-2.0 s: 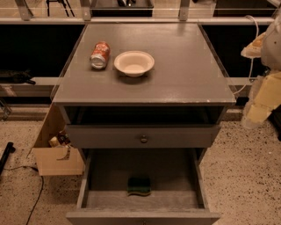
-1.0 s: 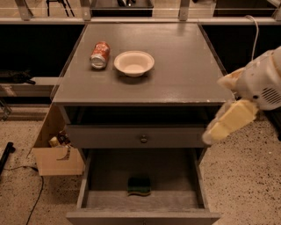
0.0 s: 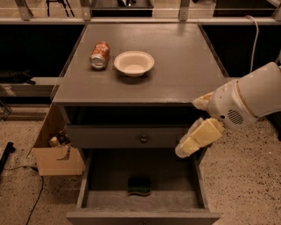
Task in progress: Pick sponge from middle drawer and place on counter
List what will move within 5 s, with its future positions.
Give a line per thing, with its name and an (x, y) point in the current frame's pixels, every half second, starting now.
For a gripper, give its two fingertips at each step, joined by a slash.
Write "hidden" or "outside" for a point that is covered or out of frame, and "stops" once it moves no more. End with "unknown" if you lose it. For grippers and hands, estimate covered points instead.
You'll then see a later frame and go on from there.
white robot gripper with yellow fingers: (178, 154)/(193, 102) (171, 164)/(196, 123) (162, 180)/(194, 149) (158, 180)/(191, 150) (149, 183)/(180, 156) (144, 187)/(173, 163) (148, 188)/(175, 167) (146, 188)/(173, 167) (145, 184)/(171, 162) (146, 181)/(171, 158) (149, 181)/(173, 156)

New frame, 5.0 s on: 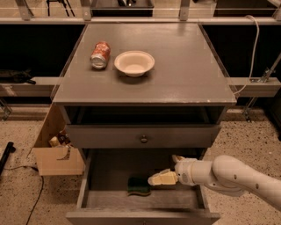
white robot gripper with yellow fingers: (149, 181)/(173, 156) (141, 193)/(162, 161) (139, 199)/(158, 162) (141, 196)/(158, 160) (144, 192)/(161, 158) (147, 190)/(164, 157) (148, 190)/(165, 159) (145, 194)/(161, 162) (142, 195)/(157, 166) (139, 196)/(152, 169) (136, 196)/(148, 172)

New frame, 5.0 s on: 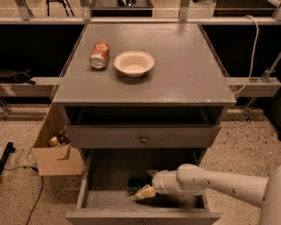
green and yellow sponge: (139, 186) (139, 186) (139, 186) (139, 187) (140, 184) (144, 178) (146, 176) (157, 178) (167, 177) (172, 167) (175, 168)
white robot gripper with yellow fingers: (136, 196)/(148, 172) (136, 194)/(145, 175) (136, 192)/(142, 178) (136, 192)/(142, 178) (138, 189)/(144, 175) (142, 182)/(149, 169) (143, 180)/(150, 167) (155, 182)/(162, 169) (165, 181)/(172, 167) (169, 172)/(176, 158) (172, 173)/(179, 159)

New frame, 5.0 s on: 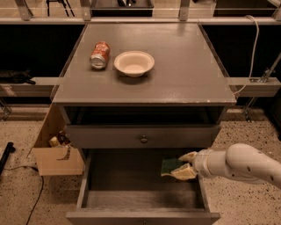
green and yellow sponge: (175, 168) (186, 170) (197, 161) (205, 147) (209, 122) (210, 114) (209, 109) (211, 96) (209, 81) (203, 67) (199, 61)
white robot gripper with yellow fingers: (172, 173)/(179, 159) (183, 179)/(190, 160) (193, 172)/(200, 151) (200, 159)/(208, 136) (205, 134)/(213, 111) (205, 125)/(213, 101) (204, 119)/(212, 94) (207, 105)/(213, 82) (207, 90)/(212, 67) (202, 75)/(206, 53) (199, 69)/(202, 47)

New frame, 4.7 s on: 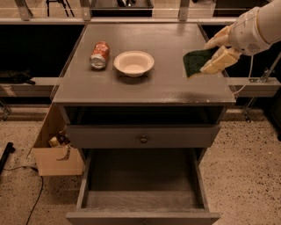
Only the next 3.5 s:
green and yellow sponge: (202, 62) (198, 61) (197, 63) (195, 69) (190, 76) (189, 78) (188, 76) (188, 73)
white robot gripper with yellow fingers: (201, 70)/(205, 48) (198, 68)/(201, 47) (197, 69)/(200, 50) (194, 75)/(196, 56) (190, 82)/(192, 63) (188, 84)/(191, 64) (187, 82)/(190, 62) (187, 79)/(191, 59)

